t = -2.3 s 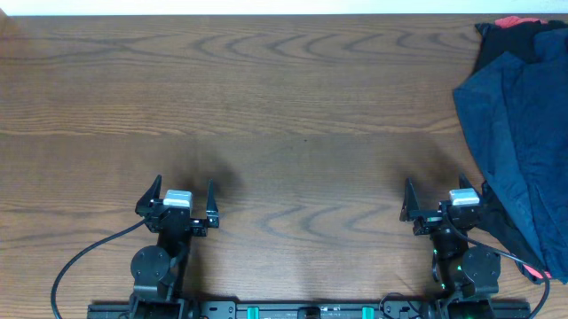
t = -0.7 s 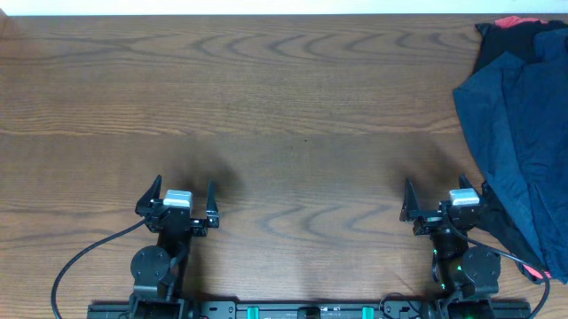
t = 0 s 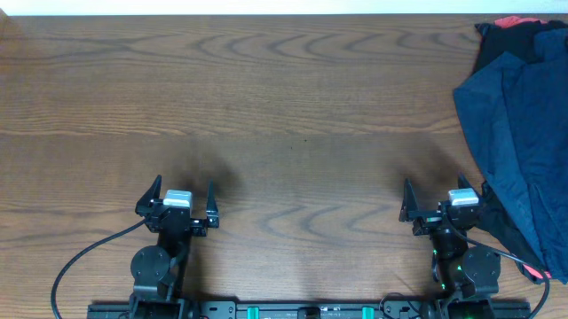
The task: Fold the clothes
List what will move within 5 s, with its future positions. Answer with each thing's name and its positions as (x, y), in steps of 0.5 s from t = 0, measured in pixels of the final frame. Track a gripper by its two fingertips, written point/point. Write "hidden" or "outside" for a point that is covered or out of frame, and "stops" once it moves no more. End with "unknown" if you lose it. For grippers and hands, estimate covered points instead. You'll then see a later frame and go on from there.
navy blue shorts: (531, 152) (531, 152) (531, 152) (531, 152) (530, 152) (530, 151) (529, 151) (509, 137) (468, 128) (426, 128) (422, 128)
robot's left gripper: (163, 177)/(210, 182) (165, 180)/(212, 186) (164, 171)/(211, 178) (177, 169)/(222, 178) (177, 170)/(222, 177) (177, 170)/(222, 177) (177, 170)/(222, 177) (177, 170)/(222, 177) (177, 170)/(222, 177) (177, 168)/(222, 175) (197, 157)/(238, 157)
robot's right gripper: (407, 179)/(456, 175) (413, 177)/(463, 177) (412, 150)/(461, 148) (430, 128)/(477, 135) (515, 165)/(549, 185) (534, 184)/(551, 196) outside (528, 124)/(528, 124) (372, 102)/(372, 102) (319, 84)/(351, 76) (426, 131)/(473, 143)

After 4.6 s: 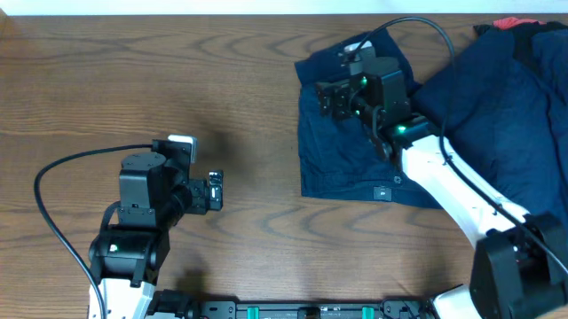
navy blue shorts: (422, 128) (422, 128) (422, 128) (369, 129) (316, 129) (263, 133) (242, 135) (242, 135) (243, 134) (263, 136) (293, 142)
robot's left gripper: (176, 166)/(222, 172) (210, 160)/(248, 157) (281, 178)/(309, 173) (313, 184)/(327, 180) (257, 181)/(258, 181) (164, 172)/(192, 142) (211, 220)/(246, 196) (233, 243)/(267, 219) (237, 249)/(271, 223) (240, 235)/(273, 211) (253, 196)/(259, 192)
robot's right gripper: (323, 87)/(364, 79) (439, 136)/(485, 151) (454, 145)/(500, 162) (454, 146)/(500, 163) (455, 147)/(501, 165) (431, 145)/(476, 159) (394, 141)/(429, 148) (371, 131)/(398, 140) (369, 124)/(369, 124) (433, 115)/(433, 115) (449, 137)/(449, 137)

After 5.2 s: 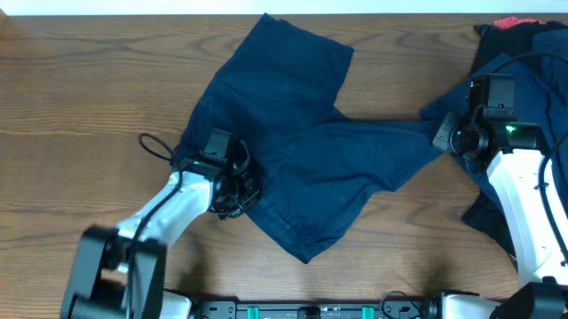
navy blue shorts: (293, 142) (296, 135) (294, 133) (290, 133) (290, 133) (290, 133) (289, 133) (287, 135) (288, 137) (300, 144) (315, 146)
robot's left gripper: (253, 204)/(259, 200) (252, 194)/(255, 192) (215, 162)/(216, 160) (239, 208)/(249, 194) (252, 240)/(270, 228) (264, 252)/(291, 217) (271, 255)/(289, 221) (278, 246)/(282, 239) (271, 244)/(271, 243) (255, 227)/(256, 227) (226, 202)/(227, 201)
robot's right gripper: (449, 139)/(449, 139) (449, 142)/(449, 142) (439, 143)/(439, 143) (436, 141)/(436, 141) (436, 142)/(436, 142) (438, 143)/(438, 143) (438, 144)/(438, 144) (439, 145)/(439, 145) (442, 147)/(442, 147) (468, 130)/(468, 130) (429, 81)/(429, 81)

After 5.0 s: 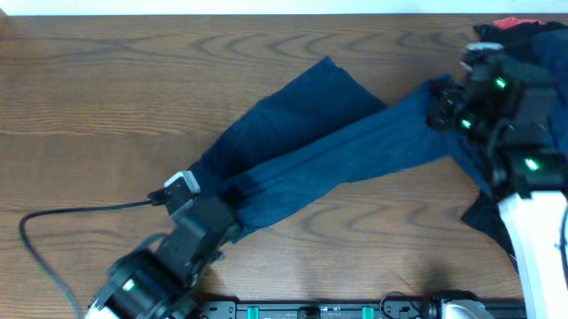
navy blue shorts: (315, 146) (301, 147) (287, 147) (272, 148) (272, 148) (272, 148) (272, 148) (271, 149) (269, 150) (267, 151) (262, 163)
robot's left gripper: (226, 202)/(227, 201) (205, 182)/(205, 181) (191, 167)/(191, 166) (160, 186)/(175, 154) (161, 193)/(188, 158) (172, 215)/(198, 182) (191, 212)/(204, 197) (168, 218)/(195, 188) (168, 215)/(194, 183) (185, 194)/(187, 192) (181, 207)/(182, 206)
robot's right gripper: (429, 81)/(429, 81) (367, 65)/(367, 65) (347, 71)/(347, 71) (336, 64)/(373, 60) (337, 85)/(374, 80) (331, 107)/(367, 100) (332, 113)/(367, 107) (333, 114)/(367, 108) (333, 116)/(368, 110) (335, 118)/(368, 110) (337, 110)/(337, 109)

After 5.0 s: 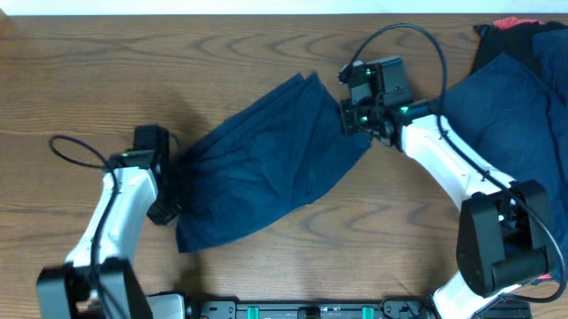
navy blue shorts: (262, 163) (253, 162) (241, 155) (249, 153) (254, 149) (272, 144) (286, 146) (290, 149) (294, 151) (294, 151) (300, 153)
robot's left gripper: (181, 207)/(182, 206) (181, 169)/(181, 168) (184, 131)/(184, 131) (196, 130)/(197, 129) (199, 123)/(199, 123) (242, 109)/(243, 108) (287, 111)/(288, 110) (281, 115)/(300, 102) (244, 119)/(264, 105) (227, 126)/(250, 111) (235, 168)/(257, 158)
robot's right gripper: (337, 110)/(337, 109) (286, 142)/(286, 142) (244, 183)/(244, 183) (266, 169)/(267, 169) (335, 157)/(335, 157) (322, 171)/(322, 171) (322, 171)/(322, 171) (325, 176)/(326, 175) (359, 127)/(371, 124) (313, 150)/(323, 145) (334, 189)/(342, 188)

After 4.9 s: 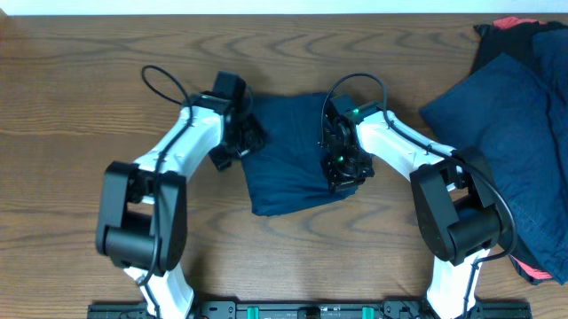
navy blue shorts: (297, 152) (309, 153) (308, 150) (309, 150) (309, 150) (309, 150) (309, 152) (272, 133) (174, 111) (144, 120) (127, 128)
robot's left gripper: (232, 162)/(257, 149) (218, 129)/(241, 116) (220, 93)/(243, 83) (231, 161)/(233, 161) (218, 151)/(239, 144) (238, 115)/(272, 112) (265, 131)/(280, 128) (250, 127)/(251, 126) (117, 126)/(117, 125) (83, 148)/(83, 147) (88, 155)/(88, 153)
robot's right gripper: (332, 190)/(341, 189) (351, 177)/(360, 175) (358, 167)/(369, 167) (357, 143)/(371, 142) (360, 131)/(384, 128) (375, 106)/(410, 104) (378, 118)/(414, 116) (379, 124)/(416, 121) (380, 126)/(417, 123) stops

